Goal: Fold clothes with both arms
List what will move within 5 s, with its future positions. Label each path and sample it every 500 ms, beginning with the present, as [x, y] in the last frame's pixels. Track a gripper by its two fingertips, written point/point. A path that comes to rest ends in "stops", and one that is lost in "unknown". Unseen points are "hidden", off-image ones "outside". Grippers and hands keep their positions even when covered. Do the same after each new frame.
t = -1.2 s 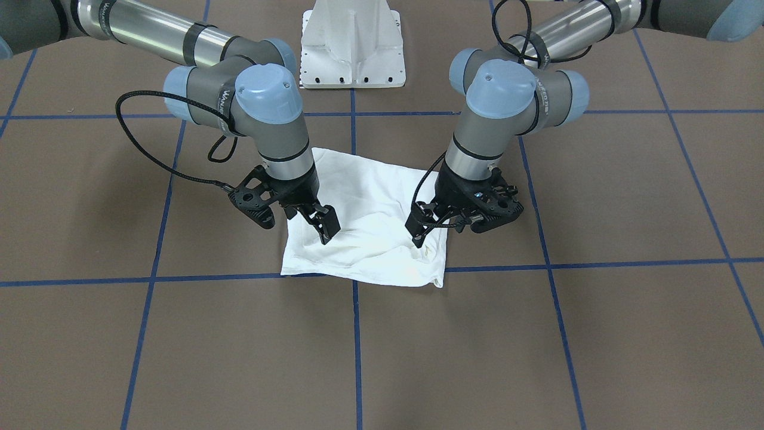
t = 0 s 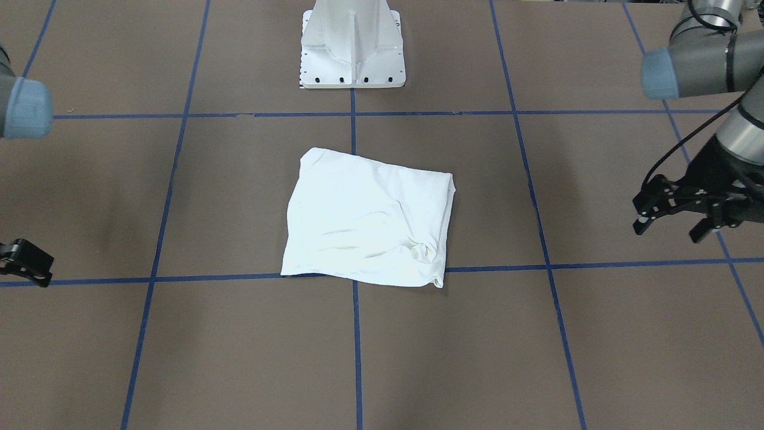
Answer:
robot's left gripper: [685, 240]/[633, 233] outside/[744, 191] outside outside outside outside outside outside stops
robot's right gripper: [53, 282]/outside outside outside outside outside outside outside outside stops

